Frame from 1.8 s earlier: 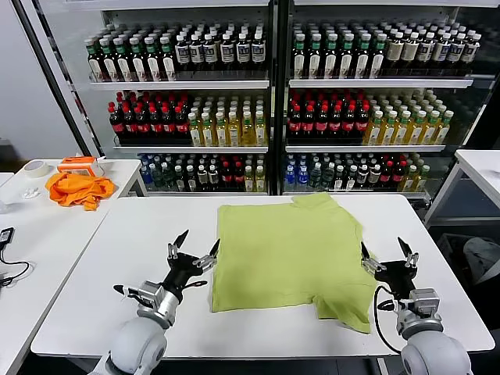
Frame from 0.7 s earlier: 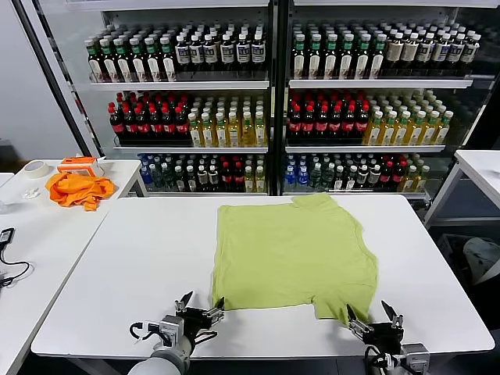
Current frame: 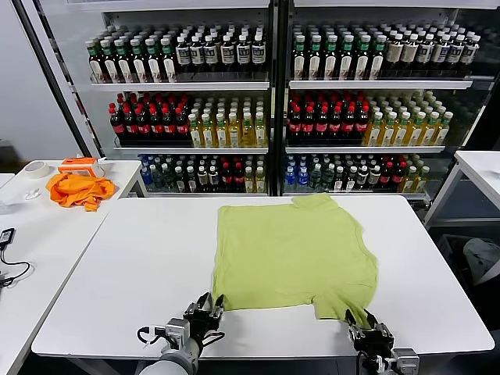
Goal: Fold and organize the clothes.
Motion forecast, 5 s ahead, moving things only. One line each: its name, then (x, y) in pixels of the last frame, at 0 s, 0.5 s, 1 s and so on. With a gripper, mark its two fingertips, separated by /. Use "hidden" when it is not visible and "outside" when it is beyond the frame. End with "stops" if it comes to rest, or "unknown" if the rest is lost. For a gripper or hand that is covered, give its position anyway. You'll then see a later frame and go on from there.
light green T-shirt: (292, 259) (293, 258) (290, 268) (288, 272) (287, 263) (287, 255) stops
robot's left gripper: (213, 300)/(225, 301) (219, 298)/(221, 299) (211, 301)/(213, 301) (207, 297)/(209, 298) (211, 266)/(213, 266) (212, 259)/(213, 259) (213, 253)/(215, 253) (198, 247)/(214, 249) (194, 263)/(221, 266) (202, 275)/(220, 278) (209, 276)/(212, 277)
robot's right gripper: (357, 316)/(348, 316) (351, 308)/(349, 308) (352, 332)/(349, 332) (351, 317)/(348, 317) (348, 288)/(346, 288) (347, 276)/(345, 276) (349, 271)/(345, 271) (368, 271)/(346, 269) (379, 285)/(348, 284) (368, 288)/(354, 288) (358, 293)/(355, 293)

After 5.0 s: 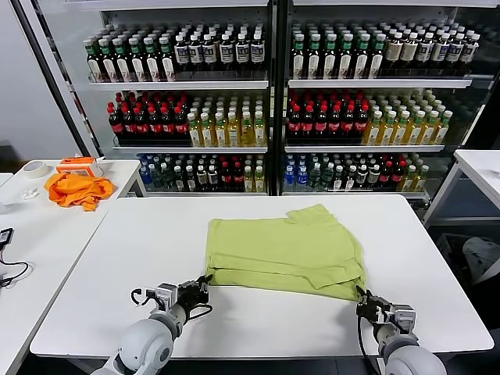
light green T-shirt: (287, 254) (279, 268) (269, 286) (268, 288) (268, 288) (268, 288) (268, 288) (268, 288) (268, 288) (269, 289) (268, 294)
robot's left gripper: (209, 276)/(212, 277) (195, 289)/(197, 290) (178, 306)/(185, 308) (163, 274)/(189, 280) (176, 245)/(204, 251) (181, 238)/(206, 243) (178, 240)/(203, 245) (188, 243)/(202, 245) (199, 243)/(200, 243) (195, 241)/(197, 241) (193, 252)/(195, 252)
robot's right gripper: (358, 293)/(355, 293) (354, 313)/(352, 314) (359, 324)/(345, 326) (372, 275)/(338, 279) (352, 232)/(322, 233) (335, 226)/(308, 226) (325, 231)/(299, 230) (319, 233)/(304, 232) (313, 231)/(311, 231) (320, 233)/(318, 233) (321, 254)/(319, 254)

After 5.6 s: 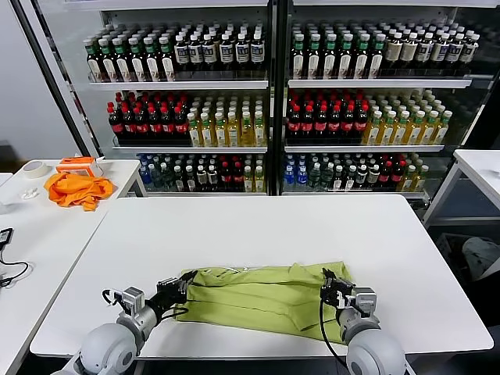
light green T-shirt: (267, 301) (267, 302) (267, 302) (267, 302) (267, 302) (269, 302) (268, 301) (216, 292) (159, 284) (175, 286) (191, 288)
robot's left gripper: (197, 270)/(198, 271) (193, 269)/(194, 270) (188, 268)/(195, 270) (178, 275)/(203, 277) (174, 281)/(199, 280) (189, 283)/(197, 283) (191, 274)/(193, 274) (136, 253)/(138, 253) (93, 236)/(95, 236) (150, 247)/(152, 247) (185, 254)/(187, 254)
robot's right gripper: (325, 273)/(323, 273) (328, 279)/(326, 280) (333, 283)/(325, 284) (356, 282)/(328, 284) (362, 283)/(328, 284) (361, 285)/(327, 286) (364, 282)/(330, 283) (368, 272)/(334, 273) stops

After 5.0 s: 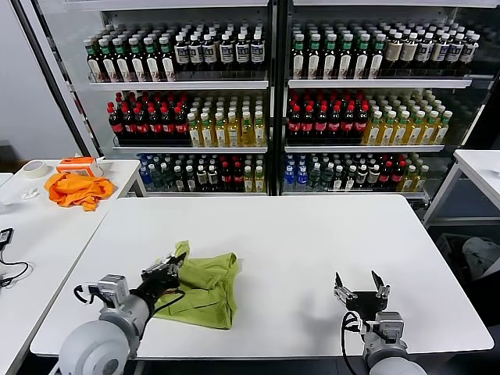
light green T-shirt: (191, 288) (193, 289) (194, 290) (195, 291) (195, 291) (195, 291) (193, 291) (187, 288) (144, 273) (145, 277) (181, 282)
robot's left gripper: (185, 254)/(187, 254) (204, 257)/(206, 257) (216, 255)/(226, 254) (167, 251)/(196, 251) (145, 271)/(176, 272) (145, 277)/(175, 277) (156, 279)/(173, 278) (167, 273)/(169, 273) (138, 245)/(140, 245) (121, 230)/(123, 230) (201, 253)/(203, 253)

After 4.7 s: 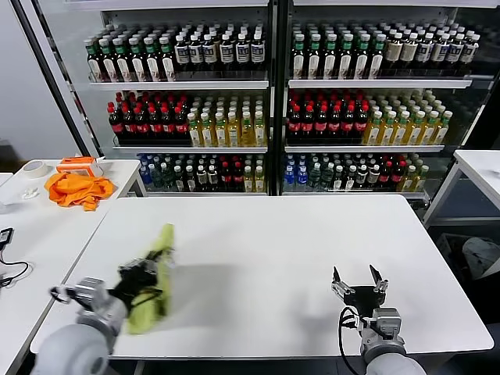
light green T-shirt: (151, 281) (195, 283) (219, 295) (219, 295) (219, 295) (219, 295) (221, 295) (243, 285) (266, 278) (275, 280) (278, 280)
robot's left gripper: (159, 245)/(161, 245) (217, 256)/(219, 257) (212, 237)/(231, 242) (162, 224)/(195, 232) (156, 226)/(190, 234) (156, 228)/(189, 235) (155, 230)/(188, 237) (153, 230)/(186, 237) (155, 233)/(188, 240) (157, 236)/(190, 243) (160, 233)/(193, 241)
robot's right gripper: (369, 269)/(335, 270) (373, 269)/(338, 270) (372, 266)/(337, 268) (316, 273)/(285, 275) (280, 294)/(250, 296) (268, 300)/(246, 301) (257, 302)/(252, 302) (278, 267)/(276, 267) (302, 263)/(300, 263) (315, 270)/(311, 270) (341, 262)/(320, 262)

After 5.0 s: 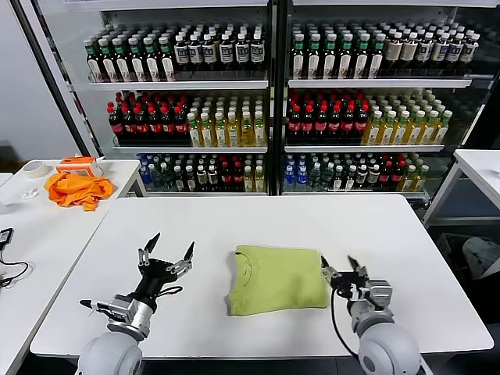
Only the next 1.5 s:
robot's right gripper: (345, 260)/(321, 260) (377, 233)/(344, 236) (385, 230)/(352, 233) (386, 228)/(353, 232)

